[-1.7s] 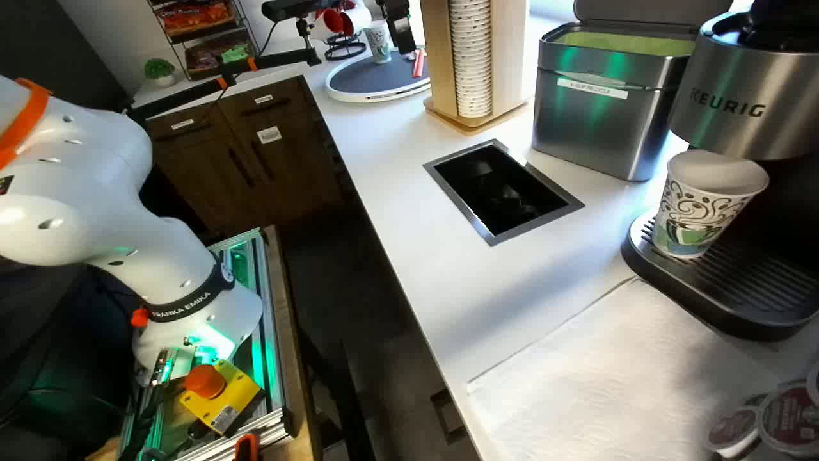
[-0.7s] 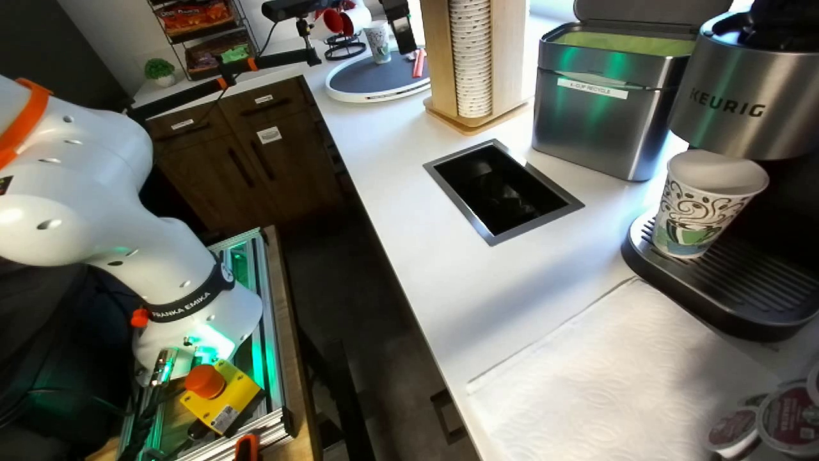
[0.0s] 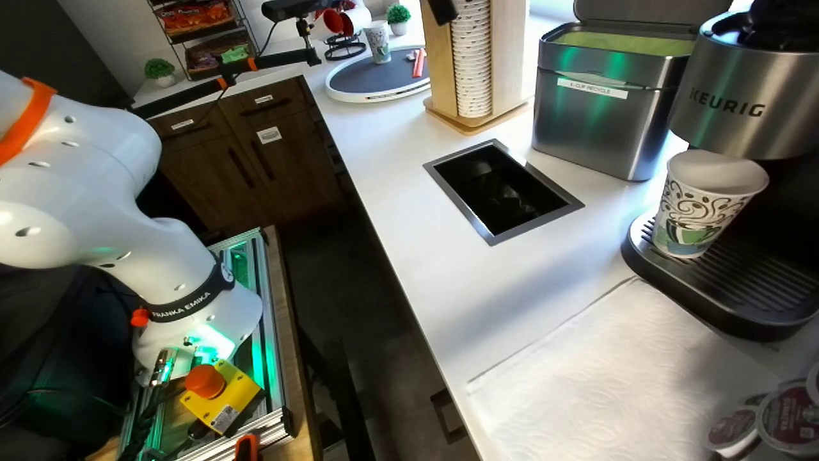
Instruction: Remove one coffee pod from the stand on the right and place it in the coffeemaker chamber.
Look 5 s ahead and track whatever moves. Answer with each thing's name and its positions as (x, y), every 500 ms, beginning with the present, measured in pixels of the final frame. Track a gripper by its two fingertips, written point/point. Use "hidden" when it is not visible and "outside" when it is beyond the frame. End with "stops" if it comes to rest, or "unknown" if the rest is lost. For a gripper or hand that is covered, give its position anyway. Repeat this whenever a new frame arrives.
robot gripper: (447, 23)/(436, 9) outside outside (563, 32)/(539, 8) (653, 68)/(606, 28) outside outside outside outside outside outside

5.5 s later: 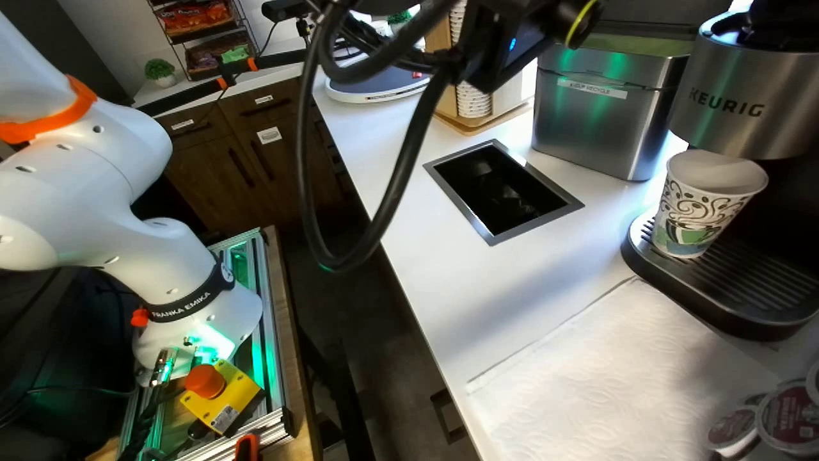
white coffee pod with dark red lid: hidden hidden hidden hidden hidden (723, 21) (704, 3) hidden hidden hidden (797, 2)

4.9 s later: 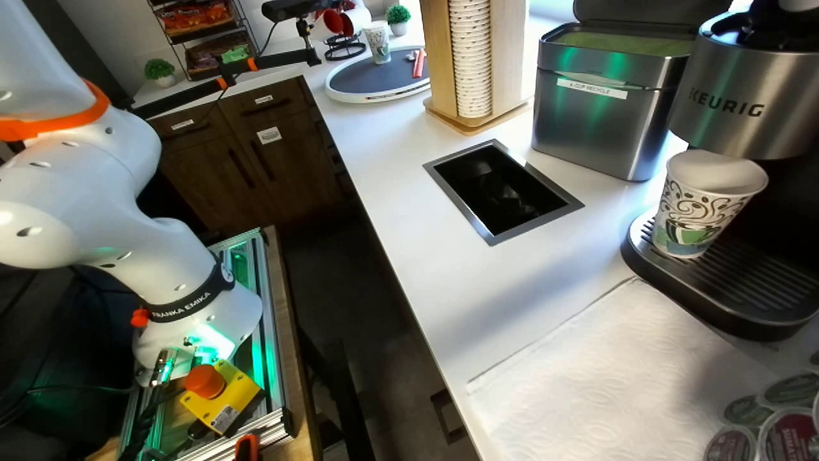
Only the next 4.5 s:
white coffee pod with dark red lid: (799, 1) (789, 7) (787, 8) (786, 10) (784, 12) (785, 16) (787, 22) stops

